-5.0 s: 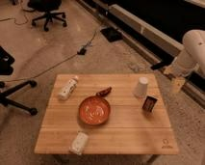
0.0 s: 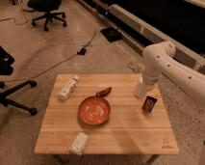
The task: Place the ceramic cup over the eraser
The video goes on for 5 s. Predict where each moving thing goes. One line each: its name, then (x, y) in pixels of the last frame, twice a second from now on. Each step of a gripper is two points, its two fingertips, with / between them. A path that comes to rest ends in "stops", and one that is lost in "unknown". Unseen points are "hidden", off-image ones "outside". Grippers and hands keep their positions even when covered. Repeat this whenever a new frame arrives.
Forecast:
robot's right gripper: (144, 91)/(142, 89) (143, 93)/(142, 91) (143, 95)/(142, 93) (144, 98)/(143, 96) (144, 100)/(143, 98) (143, 100)/(142, 98) (143, 101)/(141, 99) (144, 103)/(138, 94) (143, 97)/(130, 80) (143, 88)/(131, 72) (145, 85)/(134, 71)

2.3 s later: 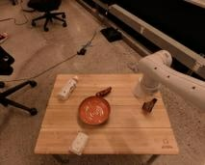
robot's right gripper: (144, 100)/(142, 98) (143, 101)/(142, 99) (143, 102)/(140, 98) (143, 99)/(132, 85) (142, 91)/(130, 74) (145, 85)/(134, 70) (144, 86)/(133, 72) (143, 86)/(133, 73) (145, 87)/(135, 74) (143, 87)/(138, 80) (141, 84)/(140, 83)

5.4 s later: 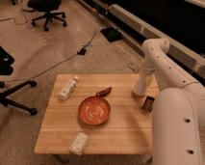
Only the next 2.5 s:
white ceramic cup: (140, 86) (140, 88) (138, 84) (140, 79) (148, 80) (154, 82)
robot's right gripper: (142, 81)/(140, 79) (141, 86)/(139, 82) (138, 79)/(137, 77) (140, 74)/(138, 71) (150, 76)/(148, 73) (157, 81)/(155, 78)

